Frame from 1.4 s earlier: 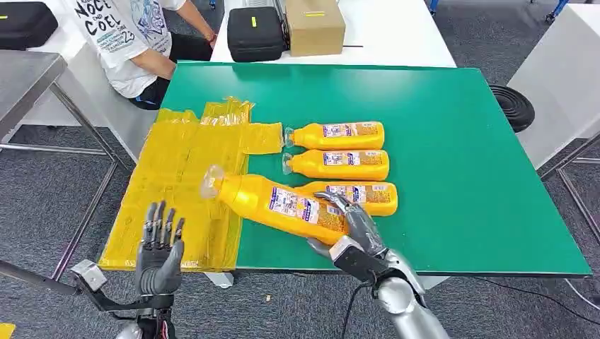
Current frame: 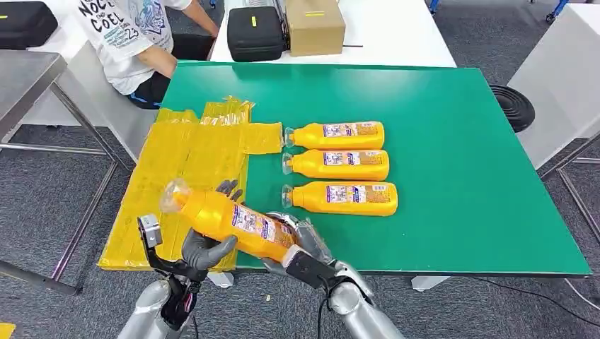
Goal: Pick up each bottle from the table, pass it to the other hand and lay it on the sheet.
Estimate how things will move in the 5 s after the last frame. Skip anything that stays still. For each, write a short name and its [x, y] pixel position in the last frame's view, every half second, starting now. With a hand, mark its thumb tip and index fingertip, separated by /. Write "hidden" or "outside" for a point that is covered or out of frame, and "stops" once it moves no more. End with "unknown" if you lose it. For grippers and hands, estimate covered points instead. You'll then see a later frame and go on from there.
orange detergent bottle: [234, 223] [226, 220] [219, 217] [192, 191] [169, 151] [184, 163] [186, 192] [186, 196] stops
left robot hand: [234, 239]/[240, 191] [228, 233]/[232, 192] [221, 227]/[224, 193] [203, 200]/[195, 168] [185, 166]/[169, 126] [193, 185]/[195, 145] [194, 214]/[212, 181] [192, 218]/[217, 184] [190, 219]/[218, 184] [186, 216]/[215, 179] [188, 213]/[206, 169]
right robot hand: [263, 259]/[268, 214] [263, 258]/[268, 208] [263, 256]/[267, 202] [272, 252]/[266, 197] [288, 243]/[267, 190] [307, 231]/[282, 177] [327, 225]/[301, 167] [328, 226]/[302, 168] [330, 228]/[306, 173] [336, 227]/[314, 174] [335, 222]/[328, 169]
human hand on the right: [214, 36]/[218, 39] [213, 35]/[218, 38] [212, 33]/[217, 37] [210, 39]/[214, 44] [208, 49]/[210, 57] stops

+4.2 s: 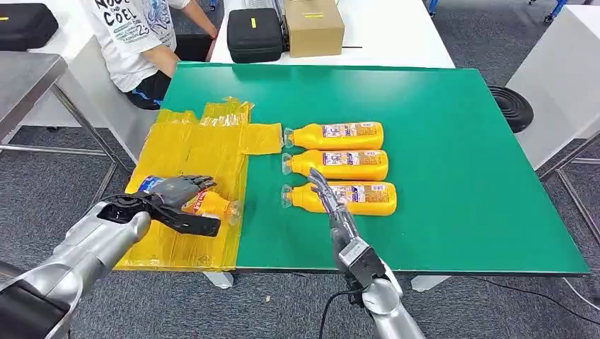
left robot hand: [187, 219]/[216, 184] [186, 214]/[214, 175] [190, 212]/[201, 165] [197, 215]/[187, 159] [199, 227]/[171, 173] [202, 229]/[172, 179] [201, 238]/[171, 186] stops
right robot hand: [333, 229]/[309, 175] [338, 225]/[318, 173] [333, 221]/[336, 165] [337, 214]/[358, 157] [351, 206]/[367, 157] [345, 212]/[345, 160] [336, 215]/[331, 167] [336, 221]/[326, 172] [349, 222]/[342, 174] [360, 223]/[353, 176] [361, 221]/[358, 183]

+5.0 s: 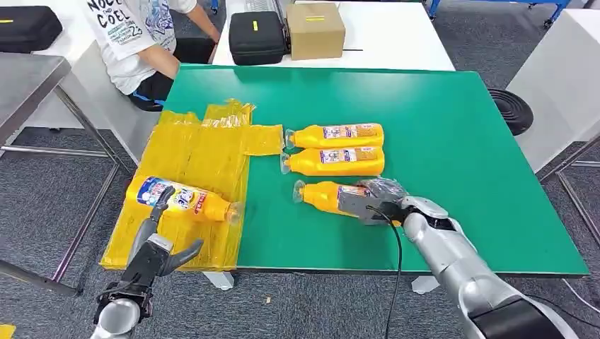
orange detergent bottle: [182, 199] [182, 199] [182, 199] [182, 199] [182, 199] [182, 199] [182, 199] [182, 199] [194, 146] [202, 107] [202, 104]
orange detergent bottle: [351, 200] [320, 190] [299, 181] [260, 188] [243, 198] [232, 209] [223, 210] [217, 209] stops
left robot hand: [202, 242]/[172, 188] [193, 241]/[160, 190] [186, 241]/[171, 203] [208, 236]/[199, 197] [216, 234]/[210, 189] [218, 234]/[216, 183] [224, 236]/[223, 181] [226, 240]/[227, 182] [221, 234]/[225, 182] [220, 231]/[226, 186] [224, 233]/[228, 186]
right robot hand: [361, 221]/[358, 183] [332, 216]/[332, 176] [310, 211]/[314, 167] [274, 220]/[278, 174] [259, 231]/[262, 185] [249, 241]/[252, 195] [241, 242]/[243, 196] [233, 240]/[235, 193] [230, 243]/[231, 196] [229, 246]/[231, 198] [229, 251]/[229, 188]
human hand on the left: outside outside outside outside outside outside outside [168, 102]/[164, 123] [178, 127]/[173, 153] [189, 81]/[189, 103] [300, 127]/[300, 146]
human hand on the right: [210, 52]/[212, 61] [209, 51]/[211, 59] [208, 49]/[210, 57] [208, 49]/[210, 57] [208, 48]/[210, 57] [208, 48]/[210, 56] [198, 41]/[205, 48] [189, 37]/[198, 42] [177, 28]/[183, 33] [176, 23]/[182, 29] [267, 86]/[290, 88]

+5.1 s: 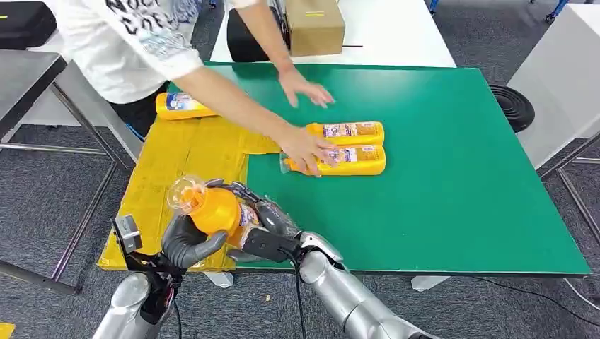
orange detergent bottle: [217, 212] [214, 205] [180, 175] [142, 155] [135, 194] [140, 203] [149, 202] [157, 199] [159, 199] [165, 201] [178, 207]
orange detergent bottle: [335, 160] [358, 243] stops
orange detergent bottle: [336, 136] [347, 196] stops
left robot hand: [225, 233]/[228, 185] [228, 221]/[223, 178] [200, 187]/[178, 147] [164, 175]/[159, 128] [159, 213]/[172, 178] [164, 222]/[182, 190] [170, 220]/[190, 190] [176, 215]/[198, 187] [176, 217]/[201, 192] [180, 219]/[206, 194] [192, 229]/[221, 199]
right robot hand: [229, 253]/[228, 184] [228, 240]/[228, 182] [232, 245]/[220, 194] [250, 243]/[228, 186] [307, 229]/[302, 156] [309, 217]/[336, 150] [305, 208]/[345, 150] [307, 201]/[345, 150] [308, 199]/[347, 154] [309, 199]/[348, 154] [316, 204]/[357, 161]
human hand on the left: [336, 146]/[336, 163] [360, 231]/[358, 252] [352, 167]/[357, 183] [226, 2]/[235, 6] [200, 2]/[206, 7] [184, 11]/[191, 21] [179, 27]/[182, 37] [180, 46]/[173, 51] [140, 75]/[139, 85] [140, 99]/[136, 108] [157, 81]/[154, 95]
human hand on the right: [295, 106]/[324, 107] [312, 191]/[347, 190] [305, 185]/[333, 192] [234, 90]/[253, 91] outside [176, 8]/[184, 12] outside outside outside [203, 2]/[207, 6] [195, 11]/[198, 17]

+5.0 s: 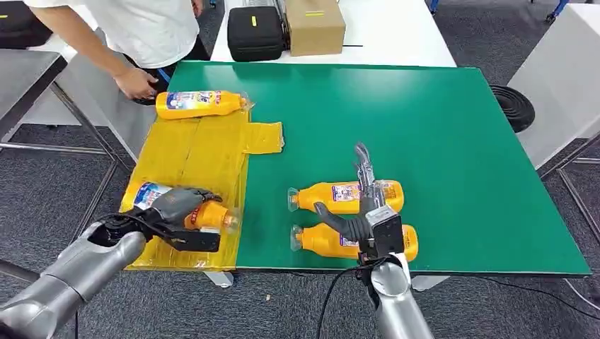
orange detergent bottle: [178, 207] [181, 209] [180, 210] [175, 210] [170, 211] [167, 213] [164, 214] [163, 217] [168, 210] [183, 172] [198, 127]
orange detergent bottle: [356, 242] [356, 242] [356, 242] [356, 242] [356, 242] [356, 242] [356, 242] [356, 242] [356, 242] [359, 243] [369, 247]
left robot hand: [192, 229]/[221, 199] [196, 231]/[225, 197] [192, 232]/[221, 196] [185, 231]/[213, 195] [181, 230]/[209, 198] [173, 230]/[201, 196] [169, 228]/[199, 190] [163, 199]/[181, 149] [157, 196]/[127, 139] [138, 205]/[75, 156] [133, 215]/[66, 173]
right robot hand: [316, 204]/[357, 161] [315, 206]/[355, 163] [314, 207]/[353, 165] [313, 208]/[352, 166] [314, 209]/[352, 167] [315, 210]/[352, 168] [314, 208]/[350, 166] [313, 207]/[350, 167] [306, 226]/[332, 172] [335, 252]/[344, 204] [365, 278]/[371, 232]
human hand on the left: [157, 81]/[154, 95] [172, 77]/[164, 90] [178, 75]/[168, 86] [176, 74]/[169, 83] [172, 67]/[171, 78] [179, 46]/[182, 54] [162, 101]/[163, 117] [148, 166]/[133, 190] [145, 179]/[127, 208] [158, 149]/[148, 174] [165, 117]/[166, 133]

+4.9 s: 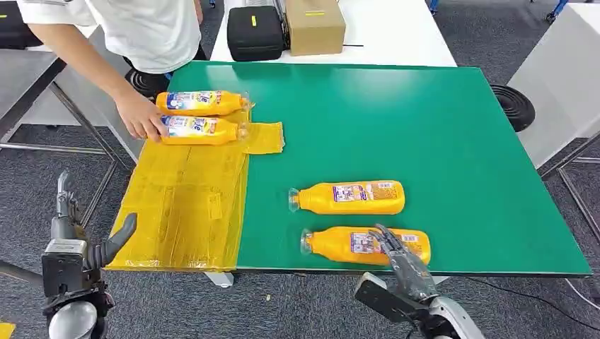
orange detergent bottle: [202, 104] [204, 96] [207, 94] [208, 90] stops
orange detergent bottle: [197, 130] [202, 116] [204, 115] [199, 110] stops
orange detergent bottle: [368, 246] [377, 248] [377, 248] [377, 248] [377, 248] [375, 243] [374, 236] [373, 234] [373, 233] [370, 231] [368, 230]
left robot hand: [133, 214]/[67, 172] [132, 215]/[64, 175] [136, 211]/[68, 173] [140, 211]/[74, 174] [143, 212]/[78, 175] [143, 214]/[80, 178] [143, 217]/[81, 181] [145, 216]/[84, 181] [146, 215]/[87, 181] [147, 218]/[88, 184] [147, 221]/[89, 186]
right robot hand: [364, 277]/[370, 231] [369, 281]/[373, 233] [376, 275]/[378, 227] [393, 272]/[398, 227] [407, 267]/[415, 226] [412, 258]/[421, 213] [415, 247]/[425, 197] [412, 249]/[418, 197] [406, 251]/[409, 197] [400, 250]/[404, 196] [397, 249]/[401, 196]
human hand on the left: [163, 118]/[166, 134] [174, 113]/[165, 128] [194, 94]/[191, 113] [192, 85]/[192, 99] [191, 52]/[189, 62] [196, 49]/[192, 57] [202, 55]/[196, 62] [201, 61]/[194, 67] [203, 59]/[195, 66] [207, 54]/[201, 62] [209, 55]/[203, 62]

